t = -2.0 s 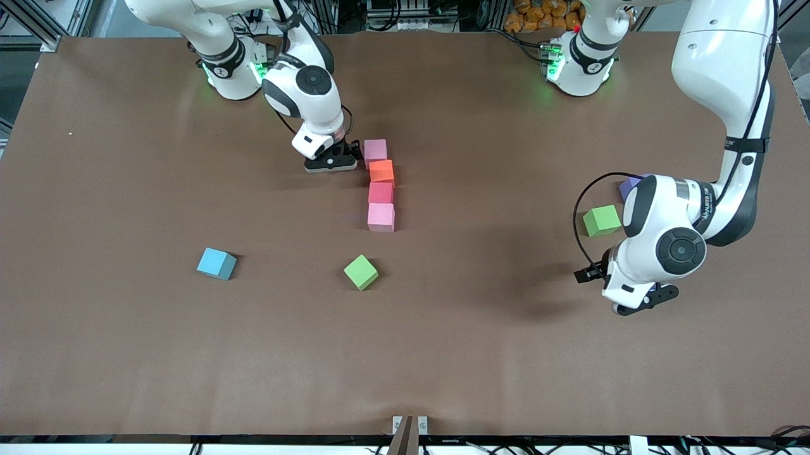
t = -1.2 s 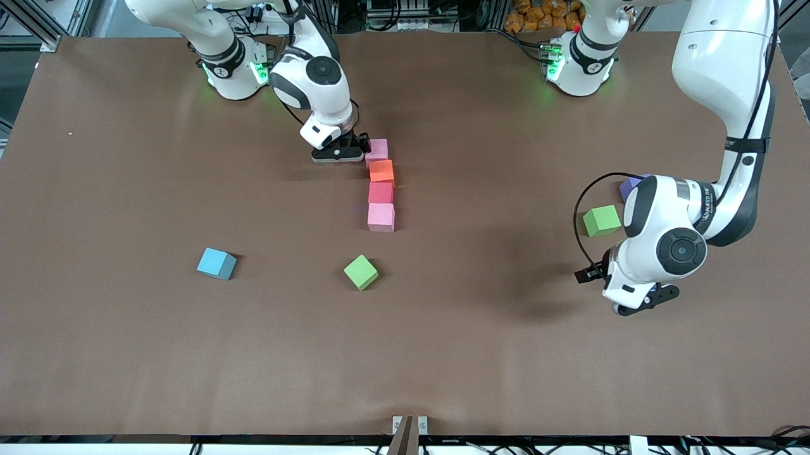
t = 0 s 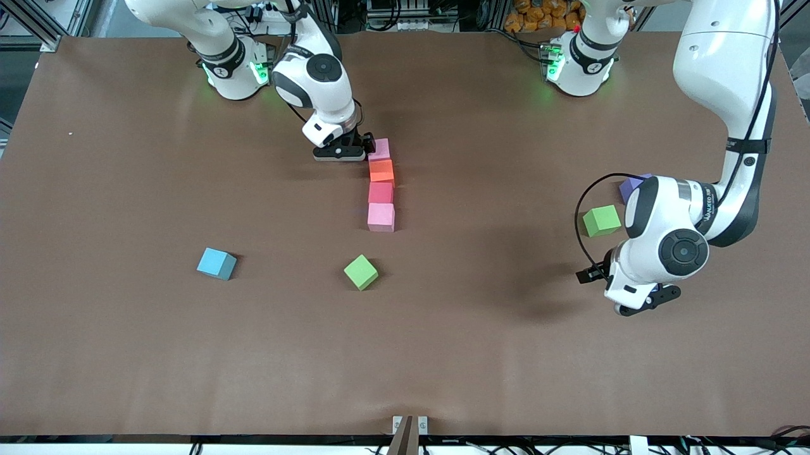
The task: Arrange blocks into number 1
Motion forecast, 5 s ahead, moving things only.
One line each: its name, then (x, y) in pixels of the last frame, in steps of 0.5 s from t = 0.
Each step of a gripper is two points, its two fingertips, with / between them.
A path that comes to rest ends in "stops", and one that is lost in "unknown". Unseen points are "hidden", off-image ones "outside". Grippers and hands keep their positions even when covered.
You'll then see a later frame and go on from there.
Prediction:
robot's left gripper: (585, 275)/(619, 261) (585, 275)/(619, 262) (585, 275)/(619, 262) (585, 278)/(619, 264) (587, 280)/(621, 266) (587, 285)/(622, 271) (585, 291)/(619, 277) stops
robot's right gripper: (334, 159)/(365, 158) (335, 159)/(365, 159) (311, 175)/(343, 176) (283, 203)/(313, 209) (276, 252)/(307, 263) (282, 285)/(312, 297) (294, 285)/(325, 296) (306, 284)/(337, 294) (314, 285)/(342, 294) (323, 281)/(352, 289) (327, 280)/(356, 288)

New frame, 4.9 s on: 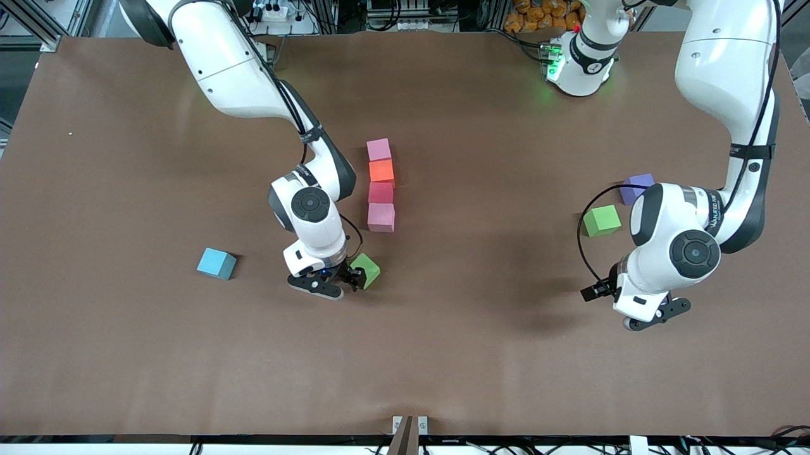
green block: (363, 270) (373, 263) (374, 261) (375, 259) (375, 256) (378, 248) (377, 243) stops
robot's right gripper: (326, 280)/(355, 288) (344, 273)/(373, 279) (347, 271)/(376, 278) (341, 274)/(370, 281) (342, 269)/(371, 275) (349, 262)/(377, 267) (348, 254)/(377, 259) (334, 259)/(364, 266) (314, 262)/(346, 267) (322, 252)/(354, 255) (335, 243)/(367, 245)

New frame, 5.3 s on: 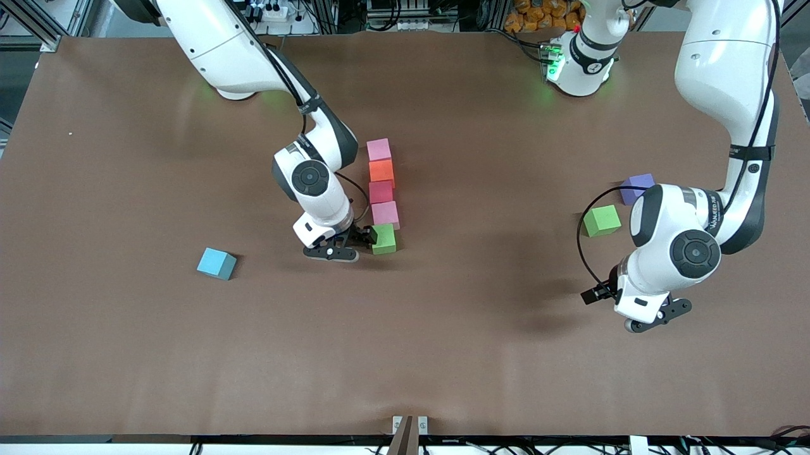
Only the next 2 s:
robot's left gripper: (589, 298)/(622, 283) (589, 298)/(623, 283) (594, 303)/(628, 287) (581, 276)/(617, 259) (592, 220)/(634, 206)
robot's right gripper: (335, 243)/(367, 245) (318, 253)/(350, 256) (294, 251)/(328, 256) (219, 246)/(259, 248) (138, 219)/(183, 220)

